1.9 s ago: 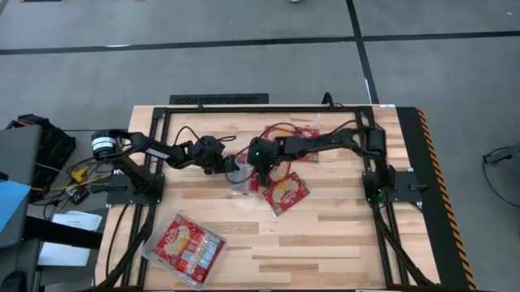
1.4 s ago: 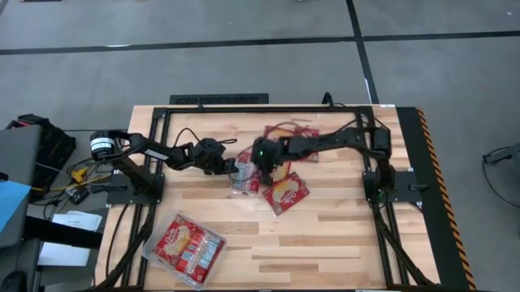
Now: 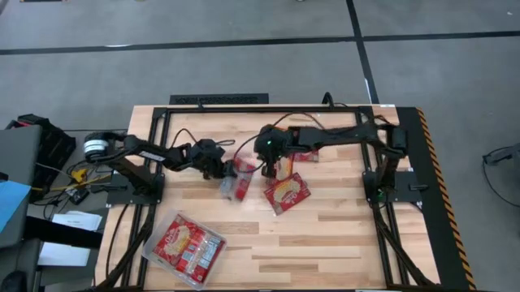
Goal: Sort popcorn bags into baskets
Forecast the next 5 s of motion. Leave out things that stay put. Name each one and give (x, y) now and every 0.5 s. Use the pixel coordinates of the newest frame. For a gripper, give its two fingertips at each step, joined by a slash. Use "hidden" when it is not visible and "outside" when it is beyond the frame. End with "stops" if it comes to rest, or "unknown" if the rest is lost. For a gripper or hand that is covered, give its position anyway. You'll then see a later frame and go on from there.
red popcorn bag with white labels: (238, 179) (210, 207) (189, 230) (180, 240) (175, 238) stops
robot's left gripper: (238, 175)/(239, 175) (213, 195)/(213, 195) (189, 237)/(189, 237) (178, 236)/(178, 236) (174, 235)/(174, 235) (173, 238)/(173, 238) (174, 237)/(176, 238) (164, 237)/(170, 240) (181, 207)/(186, 208) (216, 172)/(224, 174) (247, 179)/(254, 181)
robot's right gripper: (258, 159)/(258, 158) (278, 147)/(278, 145) (281, 152)/(281, 151) (281, 153)/(281, 152) (281, 153)/(281, 153) (281, 153)/(281, 153) (281, 154)/(281, 152) (281, 153)/(281, 153) (284, 153)/(284, 152) (300, 179)/(300, 178) (295, 191)/(295, 191)

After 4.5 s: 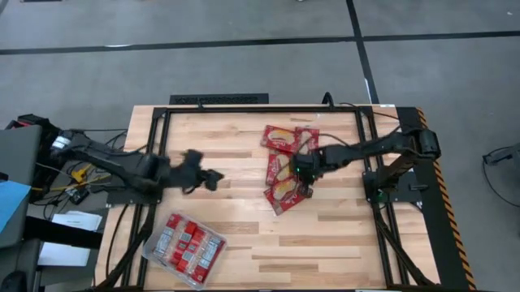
red popcorn bag: (287, 194) (278, 194) (269, 193) (258, 194) (238, 199) (218, 204) (206, 233) (200, 253) stops
red popcorn bag: (279, 168) (271, 165) (263, 162) (257, 160) stops
robot's left gripper: (216, 172)/(224, 174) (247, 179)/(254, 181) (253, 191)/(259, 192) (255, 190)/(257, 190) (256, 187)/(256, 187) (210, 205)/(210, 205) (190, 242)/(190, 242) (193, 256)/(194, 256) (191, 258)/(191, 258) (189, 254)/(195, 255) (192, 236)/(201, 236)
robot's right gripper: (300, 179)/(300, 178) (295, 191)/(295, 191) (273, 185)/(273, 184) (268, 179)/(268, 179) (289, 159)/(290, 158) (301, 151)/(301, 149) (298, 154)/(298, 152) (298, 153)/(298, 153) (299, 154)/(299, 153) (298, 154)/(299, 152) (280, 158)/(280, 157)

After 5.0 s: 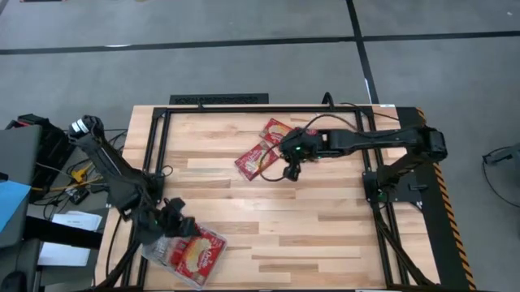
red popcorn bag: (257, 160) (257, 160) (257, 161) (257, 161) (257, 162) (257, 161) (253, 159) (252, 171) (221, 185) (187, 203) (178, 238)
robot's left gripper: (192, 236)/(201, 236) (203, 174)/(212, 174) (225, 148)/(233, 149) (241, 156)/(248, 155) (246, 160)/(252, 160) (246, 162)/(253, 162) (247, 164)/(253, 164) (249, 166)/(250, 166) (222, 186)/(222, 186) (183, 212)/(183, 212) (174, 245)/(175, 245)
robot's right gripper: (280, 158)/(280, 157) (266, 166)/(266, 165) (265, 163)/(265, 163) (264, 168)/(264, 168) (257, 159)/(257, 158) (266, 174)/(266, 173) (259, 169)/(259, 169) (272, 165)/(272, 165) (287, 153)/(287, 152) (286, 160)/(287, 159) (287, 159)/(287, 158)

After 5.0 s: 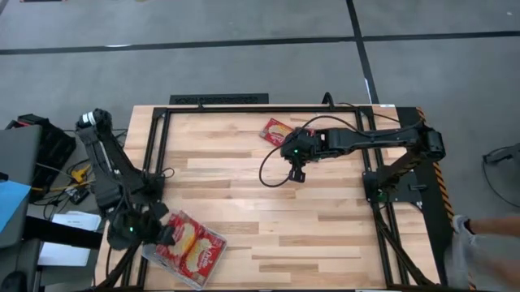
red popcorn bag: (279, 135) (279, 135) (279, 135) (279, 135) (279, 135) (272, 141) (270, 155) (269, 172) (268, 182) (272, 187) (267, 190)
robot's left gripper: (174, 245)/(175, 245) (165, 243)/(166, 243) (165, 243)/(166, 244) (162, 241)/(170, 245) (180, 205)/(187, 206) (206, 160)/(213, 161) (237, 155)/(243, 158) (269, 168)/(273, 171) (268, 157)/(272, 164) (262, 174)/(266, 179) (264, 185)/(267, 190)
robot's right gripper: (287, 159)/(287, 158) (286, 158)/(286, 157) (286, 158)/(286, 157) (286, 158)/(286, 157) (283, 145)/(284, 145) (282, 148)/(282, 147) (275, 179)/(275, 178) (281, 184)/(281, 183) (284, 194)/(284, 194) (283, 196)/(283, 195) (277, 192)/(278, 191)

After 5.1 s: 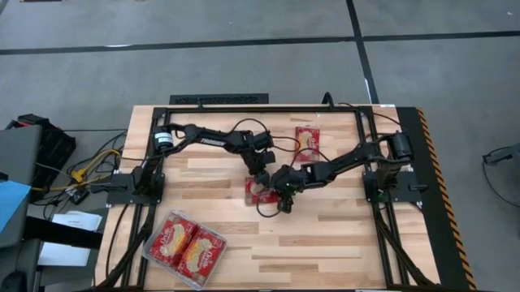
red popcorn bag: (266, 191) (270, 189) (245, 192) (206, 217) (194, 242) (198, 254) stops
red popcorn bag: (306, 144) (306, 144) (306, 144) (306, 144) (306, 144) (306, 144) (306, 144) (306, 144) (306, 144) (305, 144) (288, 155)
robot's left gripper: (264, 187)/(266, 191) (262, 190)/(262, 191) (243, 191)/(243, 191) (206, 218)/(206, 218) (187, 246)/(187, 247) (188, 258)/(188, 259) (191, 257)/(193, 260) (195, 248)/(199, 255) (212, 186)/(218, 190) (248, 149)/(254, 151) (267, 165)/(275, 163)
robot's right gripper: (276, 190)/(276, 189) (285, 179)/(285, 178) (306, 166)/(307, 165) (307, 167)/(307, 165) (307, 167)/(307, 166) (307, 167)/(307, 166) (307, 167)/(307, 166) (307, 165)/(308, 164) (315, 142)/(315, 142) (306, 148)/(306, 148) (290, 159)/(290, 159)

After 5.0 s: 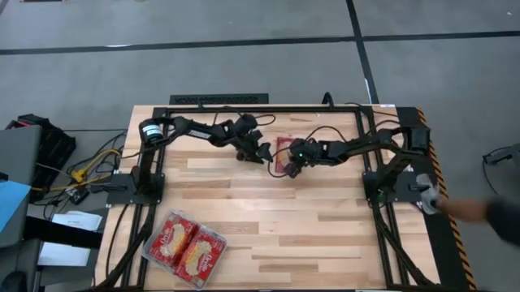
red popcorn bag: (288, 155) (287, 160) (281, 158) (274, 160) (264, 172) (228, 195) (178, 216) (166, 233) (171, 239) stops
robot's left gripper: (267, 165)/(275, 163) (269, 155)/(278, 154) (271, 157)/(280, 156) (268, 162)/(275, 162) (271, 170)/(272, 170) (224, 188)/(224, 188) (171, 213)/(171, 213) (165, 241)/(165, 241) (168, 241)/(170, 243) (156, 226)/(165, 231) (175, 178)/(174, 181)
robot's right gripper: (290, 159)/(290, 159) (296, 156)/(297, 155) (284, 166)/(284, 165) (276, 166)/(276, 165) (293, 157)/(293, 156) (317, 148)/(317, 147) (312, 152)/(312, 151) (310, 152)/(310, 152) (310, 154)/(310, 153) (309, 154)/(309, 153) (311, 135)/(312, 133)

